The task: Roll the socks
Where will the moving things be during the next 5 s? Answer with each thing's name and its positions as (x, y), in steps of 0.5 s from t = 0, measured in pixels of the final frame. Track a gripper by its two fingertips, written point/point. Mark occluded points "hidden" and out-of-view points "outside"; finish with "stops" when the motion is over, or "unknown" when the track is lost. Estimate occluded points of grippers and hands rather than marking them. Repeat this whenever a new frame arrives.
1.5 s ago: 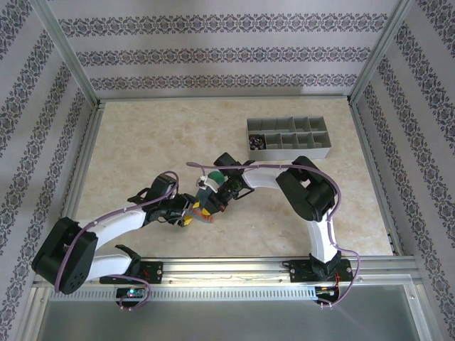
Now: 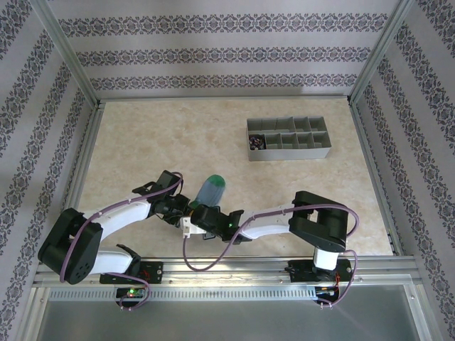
blue sock with green toe: (205, 203) (205, 200) (205, 197) (204, 198) (202, 202) (200, 206) (200, 203) (198, 196) (198, 198) (201, 198) (204, 198)
robot's left gripper: (193, 217)/(193, 216) (182, 216)/(189, 200) (188, 213)/(195, 199) (196, 208)/(203, 196) (194, 212)/(195, 211) (189, 220)/(190, 219) (188, 219)/(191, 214) (177, 210)/(185, 193) (184, 210)/(192, 196) (190, 207)/(196, 197) (193, 206)/(194, 206)
robot's right gripper: (202, 219)/(202, 215) (205, 210)/(205, 210) (207, 208)/(207, 208) (208, 206)/(208, 206) (204, 213)/(206, 209) (201, 234)/(201, 218) (197, 218)/(197, 218) (201, 210)/(201, 210) (203, 206)/(203, 206) (205, 204)/(205, 204) (210, 213)/(214, 204)

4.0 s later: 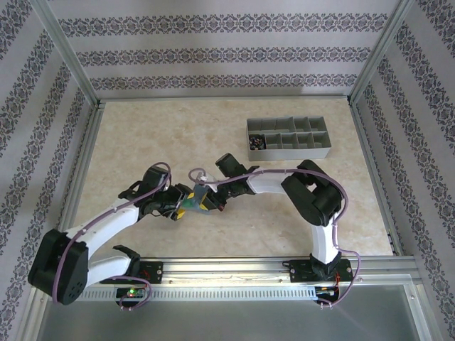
robot's left gripper: (184, 210)/(192, 196) (190, 207)/(196, 197) (193, 207)/(194, 206) (190, 212)/(190, 211) (182, 212)/(191, 200) (176, 209)/(184, 192) (186, 207)/(194, 192) (193, 206)/(198, 197) (188, 215)/(193, 207) stops
robot's right gripper: (203, 206)/(203, 206) (205, 204)/(205, 204) (211, 214)/(215, 204) (200, 225)/(201, 211) (200, 212)/(200, 211) (204, 207)/(204, 207) (206, 202)/(206, 202) (206, 203)/(208, 201) (210, 223)/(212, 209) (204, 216)/(204, 202) (203, 217)/(204, 200)

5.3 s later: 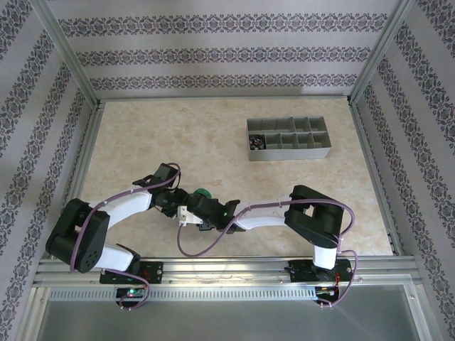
blue sock with green toe: (199, 205) (195, 204) (195, 203) (197, 203) (200, 203) (200, 211) (197, 218) (193, 215) (189, 206) (190, 205) (194, 205)
robot's left gripper: (189, 214)/(194, 206) (182, 213)/(190, 199) (178, 210)/(184, 193) (184, 213)/(191, 197) (190, 207)/(197, 192) (195, 203)/(195, 202) (185, 219)/(186, 217) (185, 216)/(186, 215) (180, 211)/(186, 194) (181, 209)/(187, 191) (187, 211)/(193, 194)
robot's right gripper: (199, 215)/(200, 205) (196, 213)/(196, 213) (199, 208)/(199, 208) (201, 203)/(201, 203) (205, 202)/(205, 202) (205, 206)/(209, 205) (204, 235)/(206, 218) (196, 220)/(196, 216) (195, 213)/(196, 212) (196, 210)/(196, 209) (199, 205)/(199, 205)

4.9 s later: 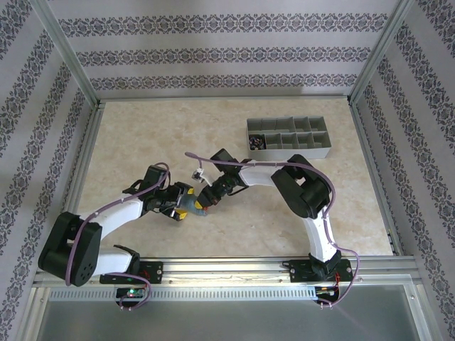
blue sock with green toe: (192, 205) (200, 207) (210, 180) (214, 166) (214, 165) (214, 165) (214, 165) (214, 166) (218, 163) (256, 141) (276, 136)
robot's left gripper: (186, 211)/(193, 193) (193, 207)/(197, 198) (205, 178)/(205, 175) (207, 163)/(208, 160) (209, 162)/(209, 159) (208, 163)/(209, 159) (208, 164)/(209, 161) (208, 165)/(208, 162) (207, 170)/(209, 157) (198, 155)/(204, 136) (180, 146)/(190, 133)
robot's right gripper: (198, 206)/(199, 206) (201, 206)/(202, 206) (211, 179)/(220, 179) (215, 160)/(227, 180) (208, 152)/(212, 171) (209, 153)/(212, 168) (210, 155)/(214, 170) (213, 161)/(216, 171) (214, 162)/(216, 168) (269, 122)/(274, 125) (278, 139)/(283, 139)

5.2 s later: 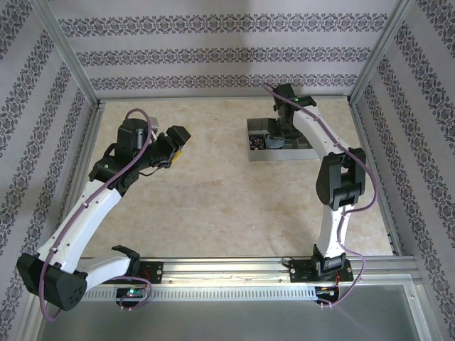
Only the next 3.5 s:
robot's left gripper: (180, 150)/(190, 136) (180, 149)/(190, 136) (180, 149)/(190, 136) (180, 149)/(189, 136) (171, 148)/(184, 130) (118, 173)/(141, 156) (111, 180)/(137, 172) (120, 167)/(144, 161)
robot's right gripper: (275, 138)/(280, 138) (272, 143)/(277, 143) (269, 140)/(283, 139) (274, 142)/(274, 142) (283, 135)/(311, 136) (301, 180)/(328, 180) (292, 154)/(317, 153) (293, 154)/(318, 153)

